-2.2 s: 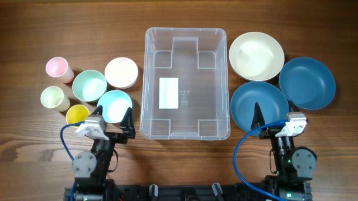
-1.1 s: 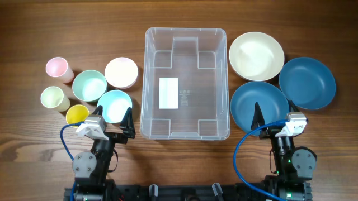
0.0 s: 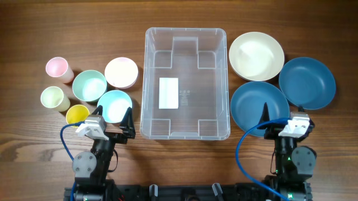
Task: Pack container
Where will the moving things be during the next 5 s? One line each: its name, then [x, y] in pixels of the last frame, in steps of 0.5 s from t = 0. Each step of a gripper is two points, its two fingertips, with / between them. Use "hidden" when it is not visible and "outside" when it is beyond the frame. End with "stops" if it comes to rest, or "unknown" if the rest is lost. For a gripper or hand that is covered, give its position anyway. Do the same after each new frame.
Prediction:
robot's right gripper: [267, 104]/[299, 107] [286, 90]/[318, 98] [275, 86]/[303, 91] [312, 95]/[333, 116] [328, 95]/[342, 118] [323, 94]/[334, 110] [319, 99]/[328, 112] [322, 104]/[325, 109] [331, 103]/[331, 103] [329, 101]/[335, 108] [325, 107]/[327, 110]

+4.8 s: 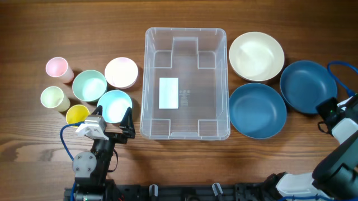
dark blue plate: [308, 87] [310, 88] [317, 82] [299, 56] [239, 38] [193, 49] [184, 59] [184, 68] [183, 75] stops
robot's right gripper: [326, 105]/[330, 110] [326, 108]/[327, 109] [342, 99]/[343, 100] [327, 68]/[327, 68] [259, 29]/[259, 29] [211, 37]/[211, 37] [203, 38]/[211, 36] [220, 31]/[229, 30] [305, 40]/[319, 49] [284, 59]/[297, 67] [269, 62]/[281, 67]

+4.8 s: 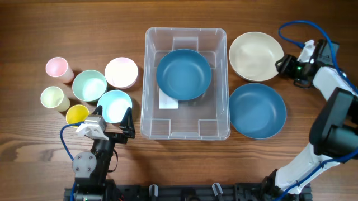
cream plate: [257, 56] [254, 56] [253, 59] [226, 56] [199, 54] [185, 69] [183, 74] stops
dark blue plate: [258, 111] [258, 111] [258, 118] [258, 118] [258, 118] [258, 118] [258, 118] [258, 118] [258, 118] [260, 110] [263, 101]
robot's right gripper: [275, 64]/[287, 70] [267, 63]/[274, 65] [274, 64]/[274, 64] [304, 33]/[304, 33] [225, 46]/[226, 46] [208, 50]/[221, 47] [257, 79]/[258, 80] [251, 110]/[251, 110] [245, 108]/[245, 108] [265, 86]/[266, 86] [278, 67]/[278, 67]

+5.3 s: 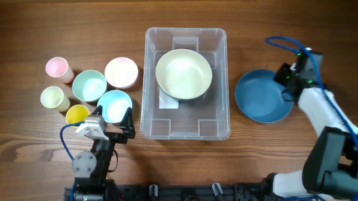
dark blue plate: [264, 96] [264, 96] [264, 96] [265, 87] [281, 52] [239, 39] [190, 60] [185, 73] stops
robot's left gripper: [101, 106]/[128, 108] [101, 106]/[128, 108] [101, 106]/[128, 108] [101, 106]/[128, 108] [101, 106]/[128, 108] [101, 106]/[128, 108] [101, 106]/[128, 108] [101, 106]/[128, 108] [101, 106]/[128, 108] [97, 101]/[125, 104] [84, 110]/[109, 102]
robot's right gripper: [289, 73]/[289, 73] [291, 81]/[307, 89] [284, 95]/[294, 101] [284, 98]/[284, 98] [304, 64]/[304, 64] [254, 38]/[254, 38] [210, 50]/[214, 49] [216, 43]/[229, 42] [281, 47]/[309, 57] [287, 47]/[315, 59] [287, 47]/[315, 58]

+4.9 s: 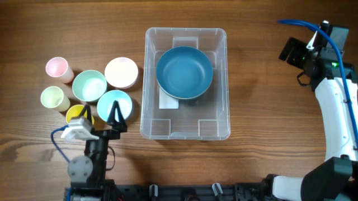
yellow cup: [80, 117] [80, 117] [80, 117] [80, 117] [80, 117] [80, 117] [82, 115] [81, 105] [77, 90] [120, 96] [162, 102]
robot's left gripper: [88, 103]/[115, 101] [52, 115]/[79, 96] [55, 142]/[74, 115] [54, 148]/[65, 117] [55, 142]/[61, 114] [66, 135]/[74, 115] [71, 128]/[77, 115] [76, 123]/[76, 123] [74, 95]/[74, 95] [137, 63]/[137, 63] [193, 91]/[193, 91]

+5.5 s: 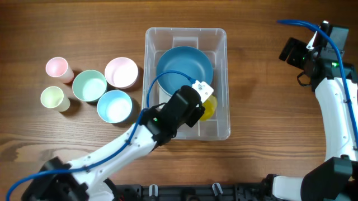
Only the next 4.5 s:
yellow cup: [205, 108] [204, 109] [201, 116] [197, 116] [194, 109] stops
pale green cup: [55, 99] [55, 99] [55, 99] [55, 99] [55, 99] [55, 99] [55, 99] [56, 99] [56, 95] [130, 66]
robot's left gripper: [197, 98]/[197, 98] [199, 97]/[199, 97] [196, 104]/[198, 106] [193, 96]/[206, 109] [182, 80]/[201, 92] [83, 75]/[104, 64] [39, 115]/[49, 95] [54, 112]/[57, 107] [53, 105]/[53, 105] [126, 67]/[126, 67]

